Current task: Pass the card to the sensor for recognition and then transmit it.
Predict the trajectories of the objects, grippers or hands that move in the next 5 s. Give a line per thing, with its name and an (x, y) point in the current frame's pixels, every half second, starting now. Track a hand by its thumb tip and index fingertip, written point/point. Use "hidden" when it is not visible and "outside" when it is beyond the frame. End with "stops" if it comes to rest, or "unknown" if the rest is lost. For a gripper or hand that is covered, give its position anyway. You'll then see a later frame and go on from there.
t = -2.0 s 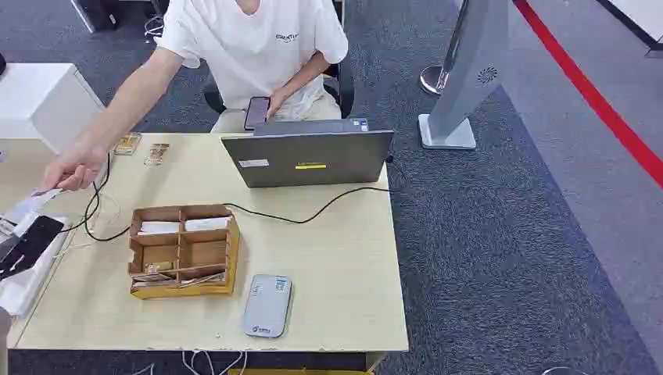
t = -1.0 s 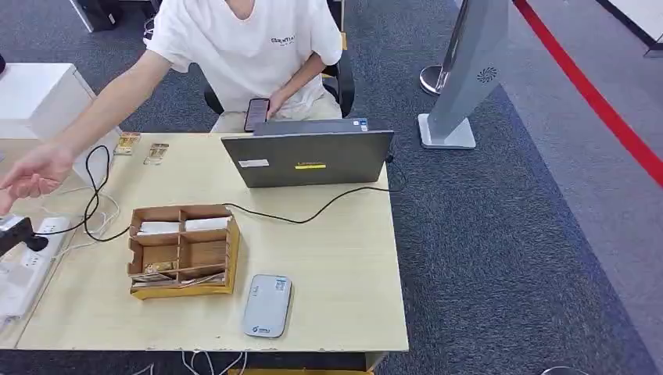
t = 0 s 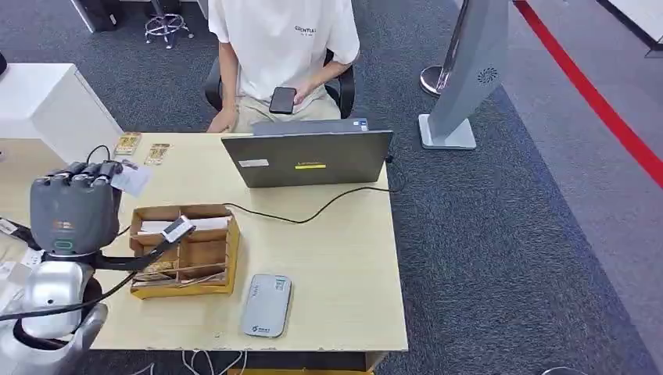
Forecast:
white ID card: (131, 178) (200, 219) (269, 260) (289, 275) (293, 284) (279, 284) (274, 286) (273, 288) (268, 276) (259, 233) (145, 166)
five-fingered robot hand: (116, 183)/(117, 168) (190, 222)/(196, 206) (264, 262)/(274, 244) (285, 276)/(299, 260) (289, 283)/(304, 268) (277, 282)/(290, 265) (272, 284)/(284, 268) (271, 287)/(283, 271) (267, 274)/(280, 257) (252, 232)/(262, 214) (137, 167)/(142, 150)
human hand on the left: (227, 131)/(211, 136) (225, 131)/(209, 137) (223, 132)/(208, 139) (223, 133)/(207, 139) (223, 134)/(208, 140) (219, 137)/(207, 144) (213, 140)/(204, 148) outside outside outside (211, 137)/(202, 144)

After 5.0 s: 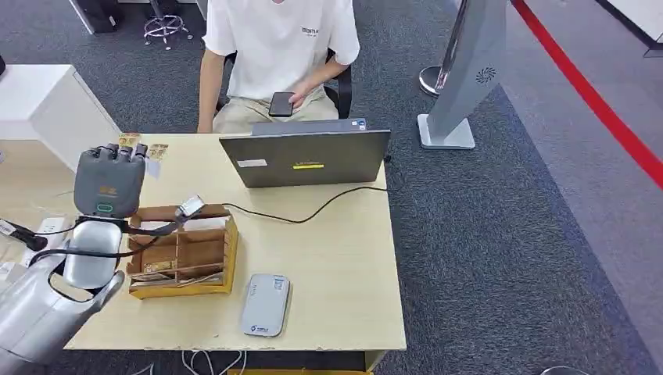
white ID card: (145, 166) (118, 164) (121, 161) (163, 159) (197, 159) stops
gold patterned card: (203, 279) (203, 279) (203, 279) (203, 279) (204, 276) (220, 261) (270, 249) stops
black smartphone: (282, 104) (281, 105) (287, 105) (283, 105) (278, 105) (266, 105) (257, 102) (255, 105) (255, 107) (250, 107) (248, 106)
five-fingered robot hand: (137, 167)/(142, 150) (112, 166)/(117, 148) (110, 165)/(114, 146) (152, 214)/(153, 176) (186, 262)/(184, 207) (187, 294)/(186, 235) (188, 297)/(188, 238) (175, 295)/(173, 236) (161, 297)/(160, 237) (147, 299)/(145, 239) (150, 305)/(149, 246)
human hand on the left: (211, 137)/(202, 144) (149, 144)/(141, 152) (120, 144)/(125, 155) (189, 127)/(190, 136) (245, 111)/(244, 119) (251, 100)/(253, 108) (247, 98)/(251, 108) (245, 101)/(250, 111) (245, 104)/(250, 113) (240, 103)/(245, 112) (239, 102)/(243, 111)
human hand on the right: (289, 101)/(284, 110) (289, 102)/(284, 110) (295, 101)/(290, 110) (292, 101)/(287, 110) (288, 101)/(282, 110) (278, 103)/(272, 111) (269, 99)/(261, 110) (267, 103)/(256, 115) (267, 105)/(257, 116) (264, 99)/(259, 112) (250, 0)/(246, 0)

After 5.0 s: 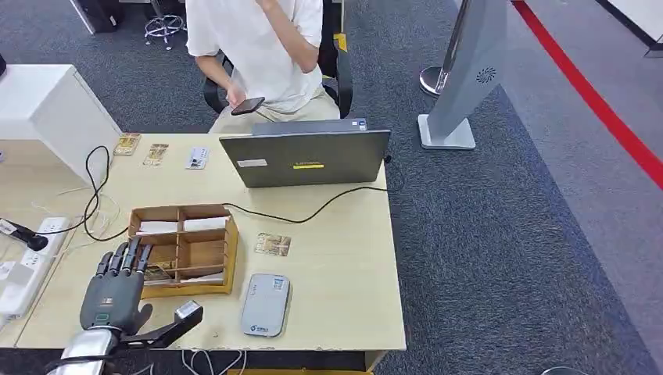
five-fingered robot hand: (150, 305)/(149, 246) (149, 301)/(151, 243) (148, 298)/(152, 240) (143, 296)/(152, 236) (139, 294)/(152, 231) (138, 290)/(151, 227) (140, 285)/(153, 223) (141, 282)/(155, 222) (142, 282)/(155, 222) (138, 278)/(150, 230) (133, 273)/(143, 241)

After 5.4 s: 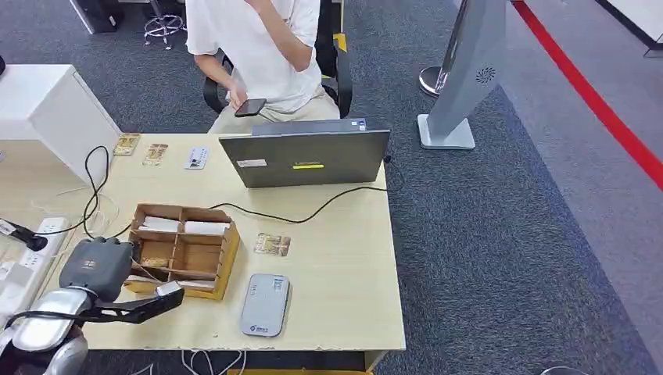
gold patterned card: (141, 270) hidden hidden hidden hidden (76, 169) (139, 166) (205, 161) (221, 159) stops
five-fingered robot hand: (129, 269)/(138, 250) (112, 224)/(120, 204) (94, 178)/(103, 158) (75, 135)/(80, 113) (51, 153)/(56, 133) (65, 162)/(67, 140) (77, 176)/(64, 117) (48, 209)/(32, 139) outside outside outside
human hand on the right: (243, 0)/(241, 0) (228, 48)/(225, 51) (212, 95)/(209, 102) (166, 144)/(154, 156) (101, 137)/(102, 151) (85, 174)/(76, 170) (138, 171)/(129, 171) (200, 151)/(194, 167) (198, 131)/(193, 148) outside outside

